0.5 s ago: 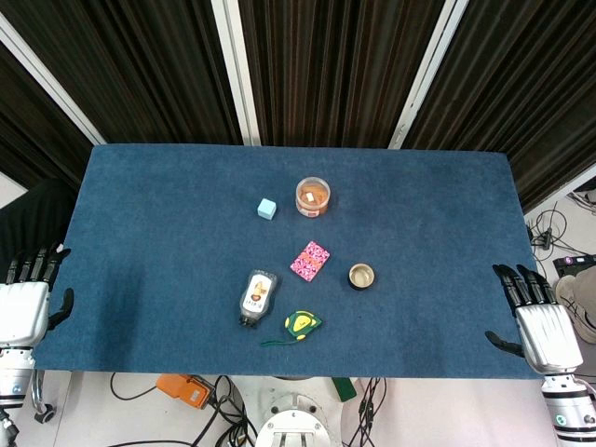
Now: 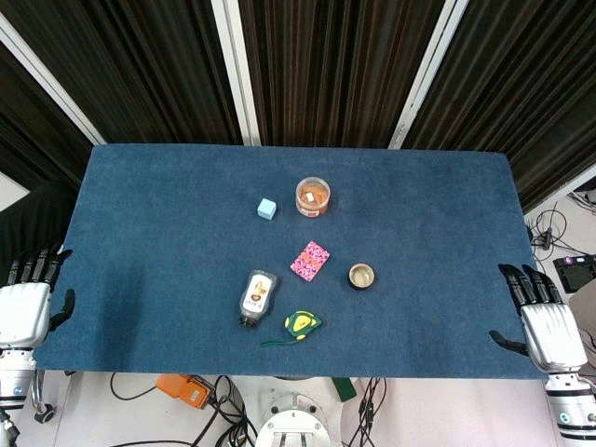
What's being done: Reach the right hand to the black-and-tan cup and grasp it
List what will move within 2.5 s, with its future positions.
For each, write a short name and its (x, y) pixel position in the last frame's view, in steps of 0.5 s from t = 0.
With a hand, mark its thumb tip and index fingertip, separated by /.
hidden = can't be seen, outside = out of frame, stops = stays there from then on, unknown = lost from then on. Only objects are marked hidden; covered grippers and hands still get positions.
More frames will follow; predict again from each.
right robot hand: (491, 332)/(499, 265) (468, 331)/(472, 264) (399, 304)/(389, 245) (365, 293)/(353, 250) (357, 288)/(347, 256) (353, 285)/(344, 258)

